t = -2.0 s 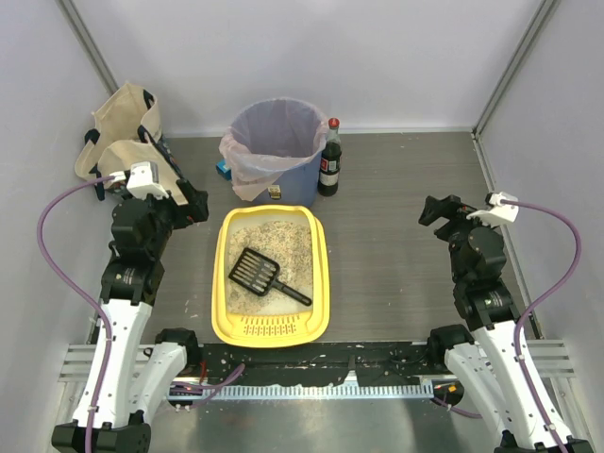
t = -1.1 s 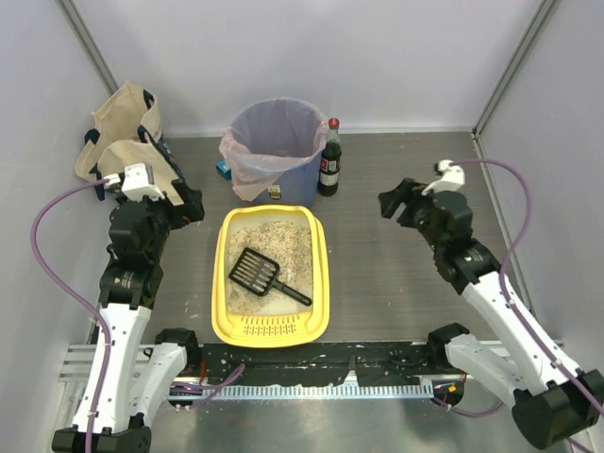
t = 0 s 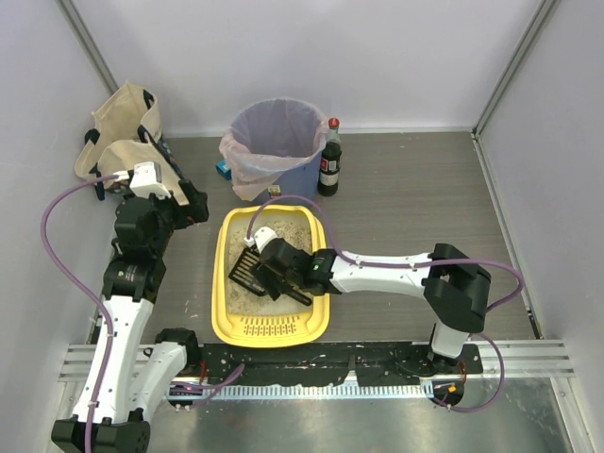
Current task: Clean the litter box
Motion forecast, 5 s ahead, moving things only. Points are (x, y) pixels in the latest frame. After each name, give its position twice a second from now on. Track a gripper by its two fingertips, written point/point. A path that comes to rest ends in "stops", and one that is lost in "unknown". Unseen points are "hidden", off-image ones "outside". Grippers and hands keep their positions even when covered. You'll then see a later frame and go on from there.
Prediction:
black slotted litter scoop: (263, 277) (263, 277) (265, 277) (270, 278) (275, 278) (276, 278) (276, 272) (277, 265) (279, 262) (277, 259) (282, 261)
yellow litter box: (270, 277) (270, 277) (270, 277) (278, 277) (285, 277) (285, 277) (285, 277) (289, 277) (295, 281) stops
robot's left gripper: (168, 199)/(204, 193) (173, 199)/(209, 194) (179, 198)/(214, 196) (179, 198)/(214, 196) (179, 199)/(215, 197) (180, 199)/(215, 197) (182, 199)/(217, 198) (189, 197)/(224, 198) (204, 197)/(236, 202) (208, 198)/(239, 203) (215, 201)/(245, 206)
robot's right gripper: (267, 287)/(284, 270) (277, 302)/(290, 284) (293, 295)/(304, 280) (305, 287)/(315, 273) (306, 286)/(319, 267) (304, 286)/(311, 273) (303, 286)/(308, 277) (306, 285)/(311, 277) (309, 288)/(314, 281) (297, 283)/(303, 276) (307, 289)/(314, 282)

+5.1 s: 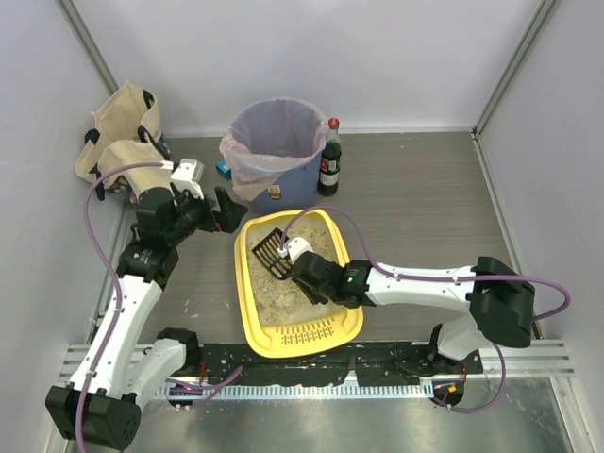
black slotted litter scoop: (282, 261) (283, 260) (282, 248) (285, 241) (285, 237) (285, 236) (284, 237) (284, 238) (283, 241) (282, 242) (298, 237)
robot's left gripper: (216, 201)/(246, 207) (242, 209)/(265, 220) (263, 221)/(274, 228) (268, 223)/(269, 224) (263, 219)/(263, 218) (267, 227)/(268, 227) (267, 227)/(268, 227) (267, 227)/(267, 226) (267, 231)/(267, 231) (267, 232)/(267, 232) (237, 222)/(258, 218)
robot's right gripper: (307, 290)/(314, 283) (308, 289)/(315, 282) (304, 277)/(312, 270) (299, 278)/(320, 259) (317, 266)/(345, 249) (310, 270)/(332, 254) (304, 268)/(325, 251) (305, 260)/(324, 245) (302, 259)/(318, 246) (302, 261)/(309, 254) (317, 252)/(325, 247)

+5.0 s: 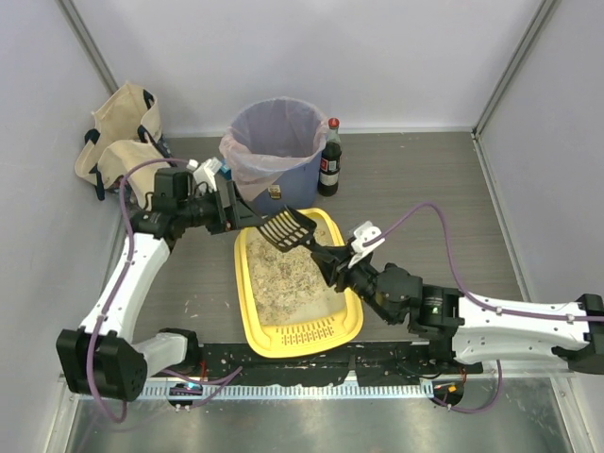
black slotted litter scoop: (296, 235) (313, 253) (319, 295) (312, 294) (304, 286) (303, 273) (304, 271) (306, 266) (308, 262) (308, 260) (305, 266)
robot's left gripper: (244, 225)/(262, 220) (221, 231)/(248, 231) (229, 236)/(257, 240) (233, 237)/(257, 241) (235, 239)/(257, 243) (236, 240)/(257, 244) (238, 242)/(257, 245) (238, 243)/(257, 246) (238, 245)/(260, 248) (238, 244)/(260, 248) (229, 231)/(256, 236)
robot's right gripper: (313, 253)/(321, 248) (327, 263)/(337, 258) (326, 292)/(335, 287) (314, 295)/(323, 290) (317, 297)/(326, 293) (320, 298)/(328, 295) (318, 291)/(326, 288) (319, 293)/(326, 288) (320, 288)/(328, 283) (324, 282)/(332, 277) (321, 291)/(328, 286)

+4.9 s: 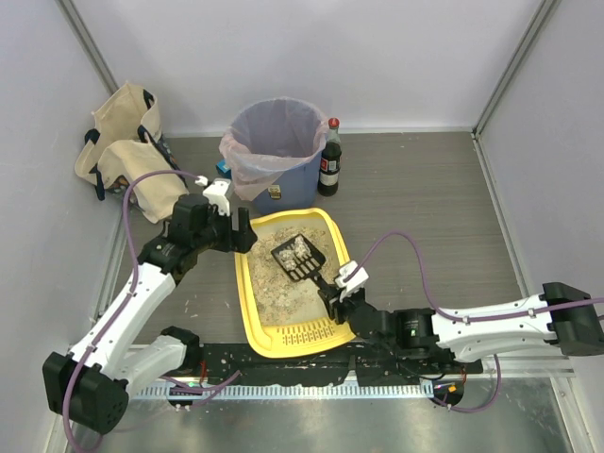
black slotted litter scoop: (305, 265) (304, 267) (304, 267) (305, 268) (301, 272) (301, 273) (303, 269) (305, 237) (305, 182) (299, 147) (297, 119)
beige litter clumps: (295, 254) (295, 258) (295, 260) (295, 262) (293, 267) (293, 268) (293, 266) (293, 230) (295, 178) (292, 146) (290, 125)
robot's left gripper: (230, 231)/(256, 236) (227, 230)/(255, 235) (226, 230)/(255, 235) (225, 230)/(254, 235) (217, 226)/(248, 230) (203, 196)/(239, 198) (191, 198)/(228, 199) (178, 199)/(213, 193) (179, 199)/(214, 193) (182, 200)/(218, 195) (196, 202)/(232, 201)
robot's right gripper: (321, 290)/(328, 284) (318, 294)/(326, 289) (319, 294)/(327, 289) (318, 295)/(326, 290) (319, 298)/(326, 292) (320, 297)/(327, 291) (319, 295)/(327, 289) (322, 270)/(331, 264) (318, 212)/(328, 207) (313, 170)/(322, 165) (313, 146)/(321, 140)

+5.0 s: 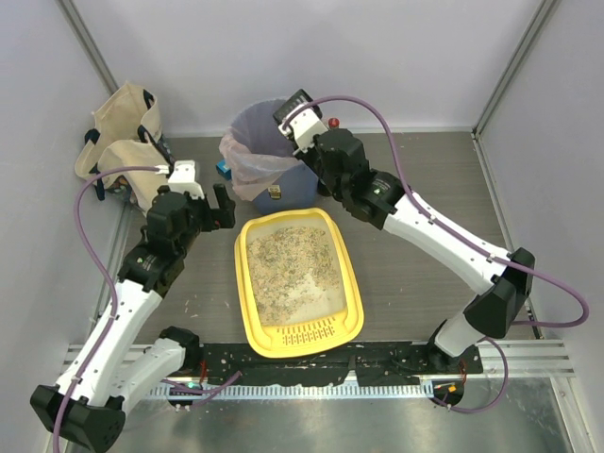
black slotted litter scoop: (297, 118) (294, 112) (292, 112) (289, 113) (280, 116) (278, 109) (320, 96) (336, 128) (335, 188) (333, 239) (321, 271)
beige litter clumps: (290, 125) (289, 111) (281, 116) (274, 121) hidden hidden hidden hidden hidden hidden hidden
robot's left gripper: (196, 202)/(232, 201) (199, 202)/(235, 203) (201, 202)/(237, 204) (199, 203)/(236, 205) (198, 203)/(235, 205) (198, 203)/(235, 205) (199, 203)/(236, 206) (205, 205)/(241, 208) (210, 209)/(246, 212) (212, 212)/(247, 215) (218, 213)/(252, 217)
robot's right gripper: (313, 146)/(321, 139) (311, 139)/(317, 130) (312, 136)/(314, 128) (309, 135)/(308, 128) (300, 143)/(298, 138) (297, 136)/(296, 132) (330, 126)/(337, 122) (354, 165)/(365, 161) (344, 214)/(354, 211) (349, 263)/(358, 260) (323, 274)/(332, 270)

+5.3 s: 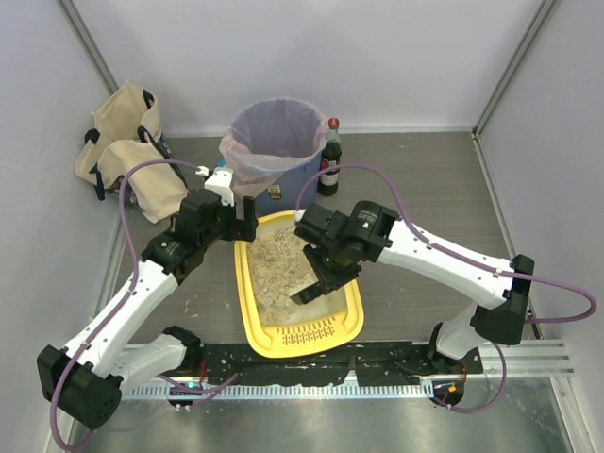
black slotted litter scoop: (315, 287) (311, 288) (297, 286) (295, 283) (295, 277) (300, 274) (300, 275) (304, 270) stops
robot's right gripper: (326, 292)/(335, 287) (324, 301)/(332, 296) (315, 304)/(323, 299) (313, 303)/(320, 299) (313, 300)/(321, 295) (316, 293)/(324, 289) stops

